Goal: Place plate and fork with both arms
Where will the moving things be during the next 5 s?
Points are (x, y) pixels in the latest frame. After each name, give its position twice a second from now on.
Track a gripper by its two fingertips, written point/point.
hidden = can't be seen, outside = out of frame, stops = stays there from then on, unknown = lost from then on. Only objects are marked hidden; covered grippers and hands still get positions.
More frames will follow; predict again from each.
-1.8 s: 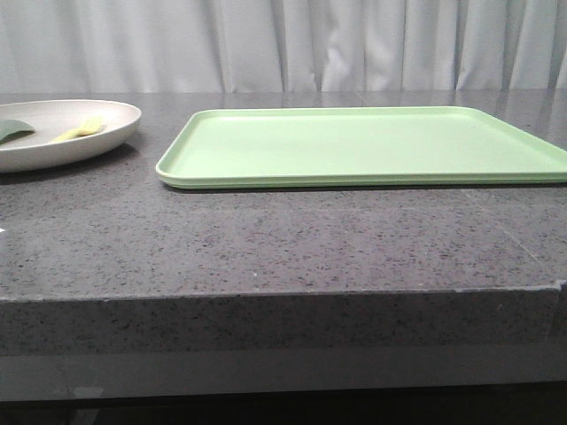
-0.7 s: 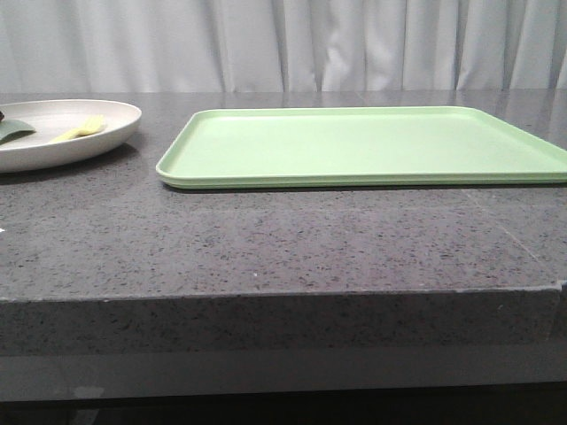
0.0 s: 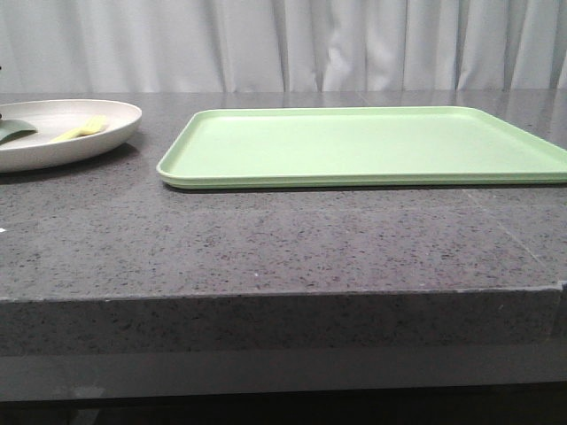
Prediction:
cream round plate: (32, 136) (37, 134) (41, 112) (92, 95) (190, 84) (303, 91) (317, 102) (313, 107) (311, 110) (317, 98) (325, 77)
yellow fork: (76, 135) (83, 131) (88, 123) (143, 102) (240, 88) (345, 95) (357, 108) (354, 115) (352, 119) (357, 106) (367, 83)
grey-green spoon: (6, 134) (8, 131) (6, 106) (61, 93) (157, 84) (263, 92) (275, 102) (272, 107) (270, 109) (275, 97) (281, 76)
robot's left gripper: outside outside outside outside (111, 61)/(113, 61) (227, 73)/(228, 72) (224, 78)/(226, 77) (221, 82)/(223, 81) (221, 82)/(223, 81) (224, 81)/(226, 80) (230, 49)/(232, 48)

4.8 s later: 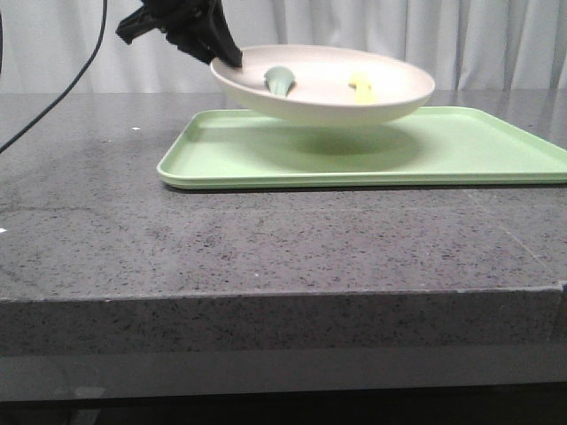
cream round plate: (322, 84) (329, 69) (338, 62) (348, 65) (354, 72) (356, 74) (360, 56) (358, 39) (358, 56) (367, 107) (379, 118)
yellow fork: (363, 91) (371, 74) (379, 66) (385, 67) (390, 72) (392, 73) (396, 57) (397, 40) (398, 57) (406, 110) (417, 120)
grey-green spoon: (279, 84) (283, 68) (292, 62) (301, 67) (306, 75) (308, 76) (311, 58) (310, 41) (310, 58) (318, 108) (328, 117)
robot's left gripper: (228, 60)/(230, 59) (229, 54)/(231, 53) (232, 38)/(234, 37) (250, 65)/(252, 64) (252, 64)/(254, 62) (253, 65)/(255, 64) (256, 40)/(258, 39) (252, 30)/(254, 28) (250, 50)/(252, 49) (264, 91)/(266, 90) (276, 101)/(277, 100)

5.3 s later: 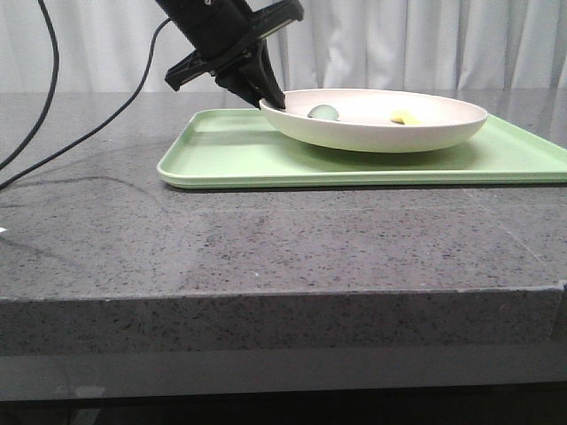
cream round plate: (373, 120) (360, 127) (361, 132) stops
yellow fork: (409, 122) (394, 129) (397, 133) stops
grey-green spoon: (323, 119) (312, 125) (313, 131) stops
robot's left gripper: (270, 102)/(272, 101) (260, 108)/(262, 107) (255, 111)/(266, 106) (251, 90)/(277, 77) (259, 28)/(259, 28) outside outside outside outside outside outside

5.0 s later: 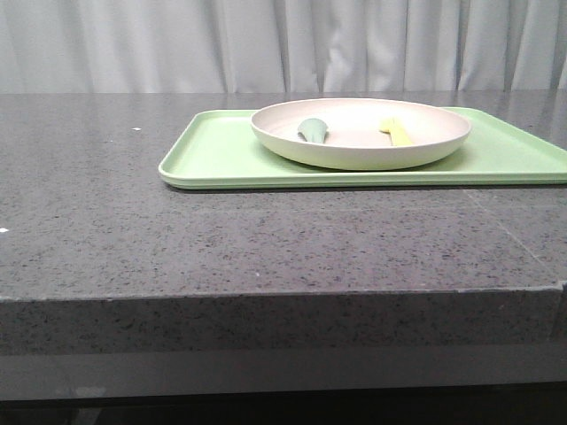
yellow fork: (399, 135) (399, 135) (399, 135) (399, 135) (399, 135) (399, 135) (399, 135) (399, 135) (399, 133) (401, 131) (404, 108)
robot's right gripper: outside outside outside outside (411, 34)/(461, 40) (385, 111)/(428, 113) (392, 131)/(433, 133) (395, 133)/(422, 135) (397, 132)/(412, 134) (404, 128)/(413, 129) (406, 116)/(415, 116)

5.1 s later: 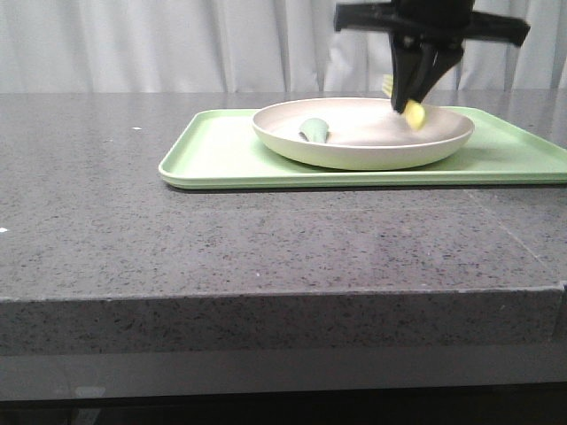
yellow fork: (405, 103) (479, 70) (485, 115) (486, 124) (487, 133) (487, 140) (488, 145) stops
robot's right gripper: (408, 99)/(417, 100) (479, 65)/(489, 66) (487, 108)/(496, 110) (481, 132)/(490, 133) (485, 132)/(494, 134) (485, 132)/(495, 134) (483, 134)/(508, 137) (487, 117)/(516, 119) (523, 51)/(523, 51) outside outside

